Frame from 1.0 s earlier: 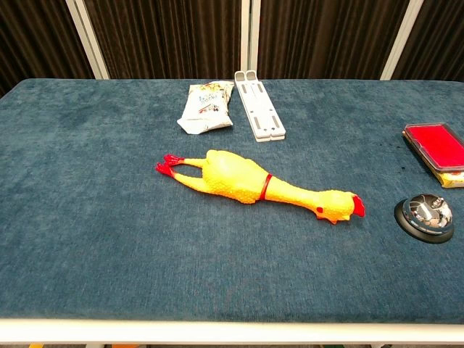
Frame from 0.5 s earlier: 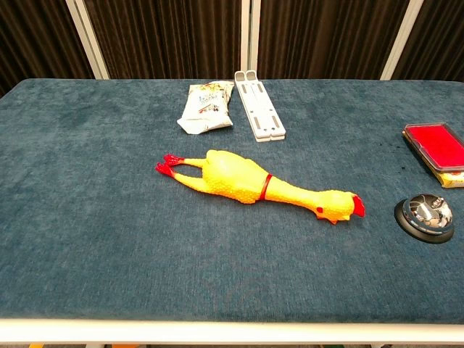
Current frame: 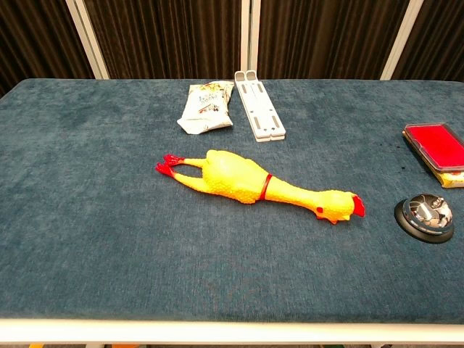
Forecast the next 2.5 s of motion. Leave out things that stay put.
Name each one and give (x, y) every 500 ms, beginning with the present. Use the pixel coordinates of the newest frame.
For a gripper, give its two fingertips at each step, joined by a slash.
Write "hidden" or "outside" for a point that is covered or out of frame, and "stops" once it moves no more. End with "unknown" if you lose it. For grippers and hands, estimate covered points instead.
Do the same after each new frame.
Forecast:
right gripper: outside (455, 188)/(456, 186) (446, 198)/(447, 195) (438, 198)/(439, 196) (435, 193)/(436, 191) (437, 190)/(439, 188)

